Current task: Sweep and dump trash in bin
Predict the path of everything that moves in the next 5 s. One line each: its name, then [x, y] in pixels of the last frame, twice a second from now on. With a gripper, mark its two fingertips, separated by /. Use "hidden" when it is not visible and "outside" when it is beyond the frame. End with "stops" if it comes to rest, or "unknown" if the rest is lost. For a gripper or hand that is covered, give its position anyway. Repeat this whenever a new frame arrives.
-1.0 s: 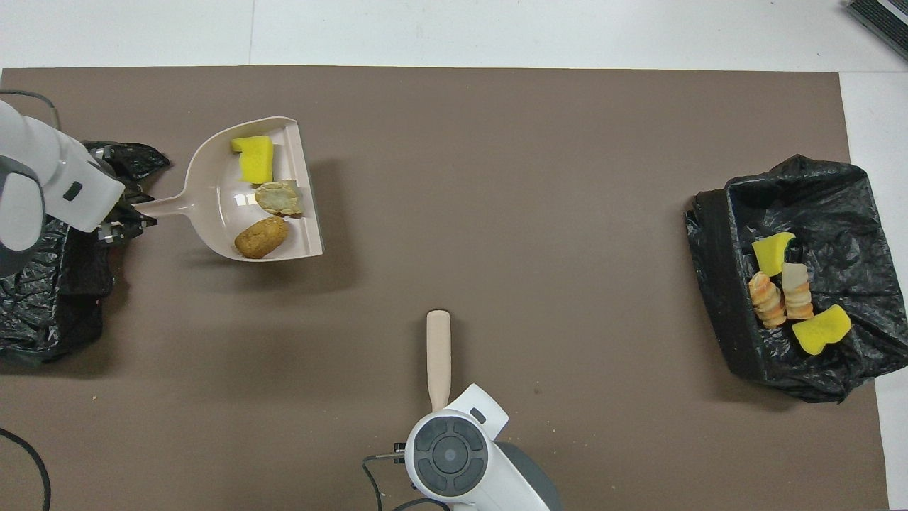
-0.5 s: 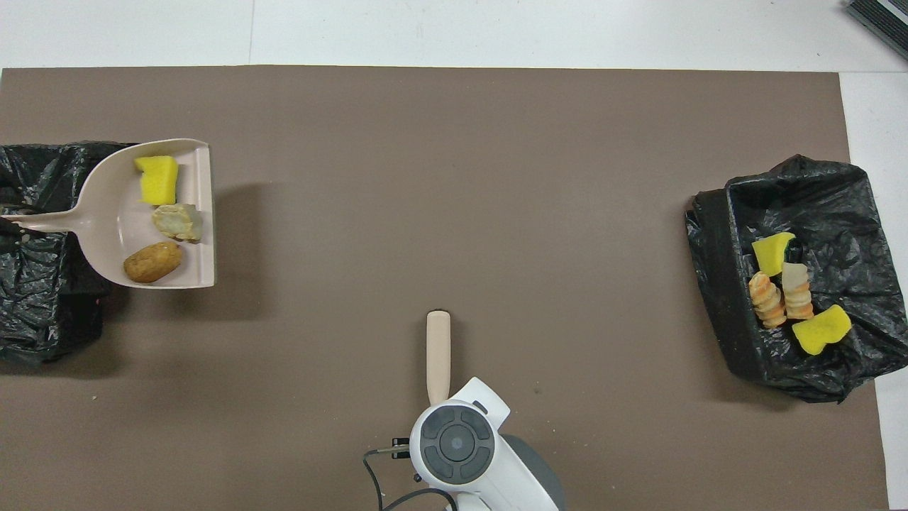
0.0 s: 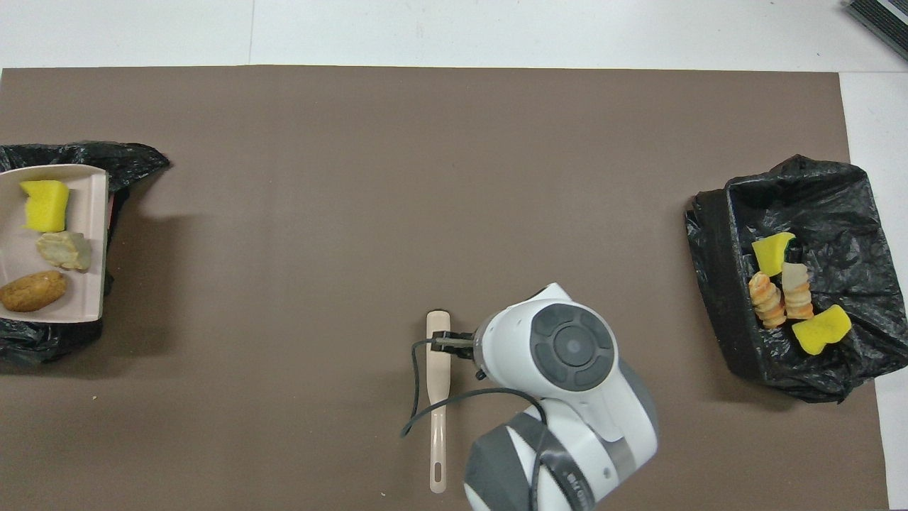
beige dustpan: [34, 244] hidden hidden hidden hidden hidden hidden [28, 241] [119, 209] [235, 186] [348, 186]
yellow sponge piece: [45, 204] hidden hidden hidden hidden [1, 257] hidden hidden hidden hidden hidden
pale food lump: [64, 251] [46, 246] [29, 237] [17, 213] [18, 214] [18, 214] [18, 214] hidden hidden hidden [18, 214]
brown nugget: [33, 291] hidden hidden [19, 304] [34, 298] [43, 295] [43, 295] [43, 295] [43, 295] hidden hidden
robot's left gripper: outside outside outside outside outside outside outside outside [37, 284]/[16, 272] [203, 268]/[180, 264] [340, 262]/[319, 261]
robot's right gripper: [503, 357]/[447, 349] [593, 275]/[532, 262] [753, 257]/[677, 242] [828, 247]/[741, 226] [842, 237]/[757, 213] [847, 241]/[764, 215] stops

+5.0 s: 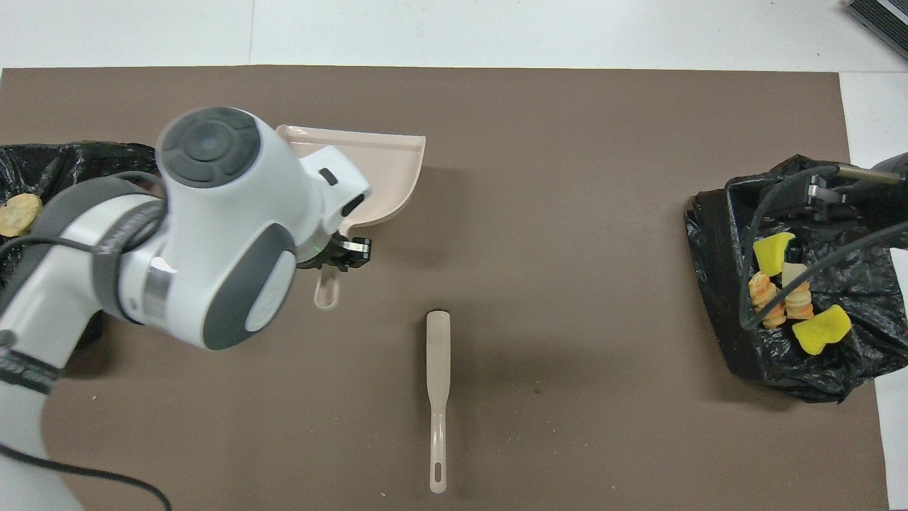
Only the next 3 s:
beige dustpan: [348, 186] [427, 192] stops
robot's left gripper: [340, 262]/[319, 261] [428, 261]/[410, 260] [434, 241]/[395, 245] [390, 218]/[336, 230] [284, 186]/[226, 195] [170, 198]/[105, 199] [143, 221]/[71, 220]

